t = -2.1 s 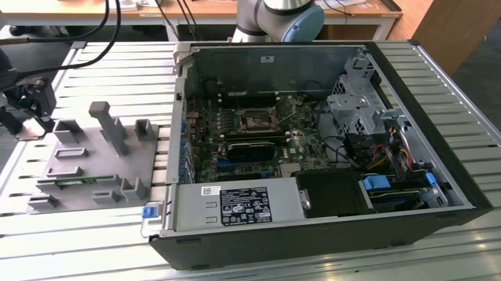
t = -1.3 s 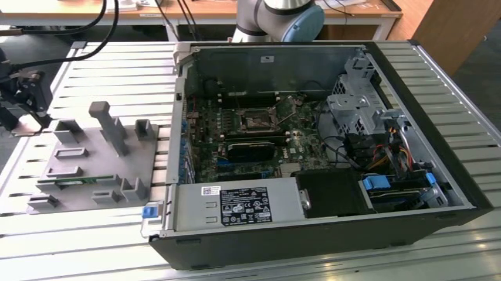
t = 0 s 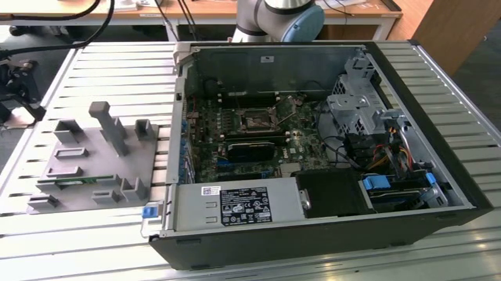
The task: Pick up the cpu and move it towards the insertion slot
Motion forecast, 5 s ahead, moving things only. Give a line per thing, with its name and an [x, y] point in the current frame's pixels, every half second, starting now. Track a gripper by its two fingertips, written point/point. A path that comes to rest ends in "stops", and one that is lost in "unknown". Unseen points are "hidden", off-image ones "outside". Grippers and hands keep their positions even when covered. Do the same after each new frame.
square metallic CPU: [20, 118] [20, 117] [21, 116] [22, 115] [22, 114] [22, 112] [19, 108] [15, 103] [10, 97] [12, 95] [16, 93]
gripper: [42, 116]/[13, 117] [40, 113]/[11, 115] [40, 113]/[11, 115] [44, 113]/[14, 114] [46, 112]/[17, 114] [45, 110]/[15, 111] [42, 106]/[12, 108] [39, 101]/[8, 103] [35, 95]/[3, 97] [35, 92]/[3, 93] [40, 91]/[8, 93]

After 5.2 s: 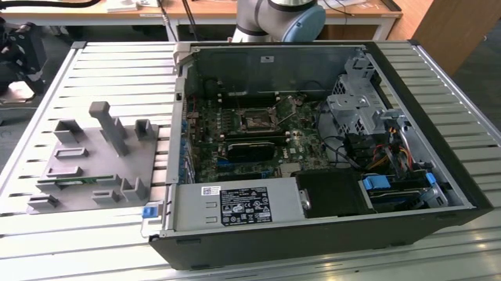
square metallic CPU: [17, 92] [28, 91] [39, 90] [49, 89] [55, 87] [62, 87] [68, 86] [74, 84] [81, 83] [88, 83] [95, 82]
gripper: [43, 91]/[11, 93] [53, 91]/[22, 92] [65, 89]/[34, 91] [72, 88]/[42, 89] [77, 87]/[47, 88] [83, 86]/[53, 87] [90, 84]/[60, 86] [96, 83]/[67, 85] [102, 82]/[73, 83] [109, 81]/[80, 82] [116, 80]/[87, 82]

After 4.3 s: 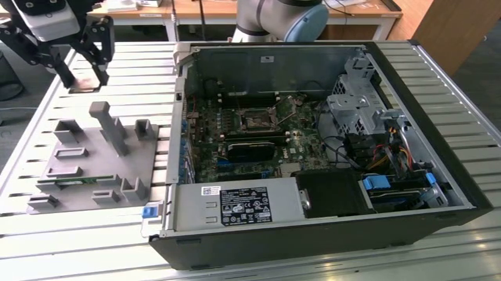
square metallic CPU: [85, 83] [92, 82] [99, 82] [108, 81] [116, 80] [123, 79] [131, 78] [139, 77] [146, 76] [154, 76] [161, 76]
gripper: [106, 81]/[77, 83] [113, 81]/[84, 82] [120, 80]/[92, 81] [128, 79]/[100, 81] [136, 79]/[108, 80] [143, 78]/[115, 80] [150, 77]/[123, 79] [158, 77]/[130, 78] [165, 76]/[137, 78] [172, 76]/[144, 77] [179, 75]/[152, 76]

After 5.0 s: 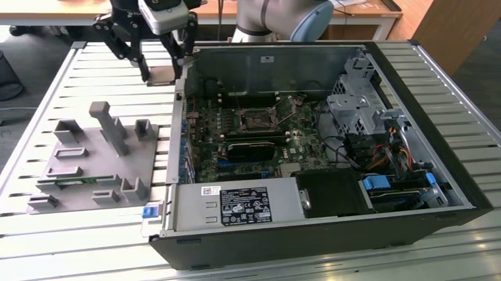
square metallic CPU: [161, 76] [169, 75] [176, 74] [184, 73] [190, 71] [196, 70] [201, 69] [207, 68] [212, 66] [217, 65] [222, 63]
gripper: [179, 75]/[152, 76] [186, 74]/[159, 76] [192, 74]/[166, 75] [199, 73]/[173, 74] [206, 71]/[180, 72] [212, 70]/[186, 71] [217, 69]/[192, 70] [223, 68]/[197, 69] [227, 66]/[202, 67] [232, 65]/[207, 65] [235, 63]/[211, 63]

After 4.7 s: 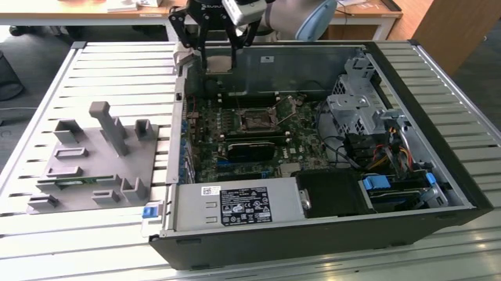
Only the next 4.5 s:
square metallic CPU: [219, 64] [224, 63] [228, 61] [234, 60] [239, 59] [245, 58] [250, 57] [257, 56] [263, 55] [267, 55]
gripper: [233, 64]/[208, 65] [237, 62]/[212, 62] [242, 60]/[218, 61] [247, 59]/[223, 60] [253, 58]/[229, 58] [258, 57]/[235, 57] [264, 56]/[241, 57] [270, 56]/[247, 56] [276, 55]/[254, 55] [283, 54]/[261, 54]

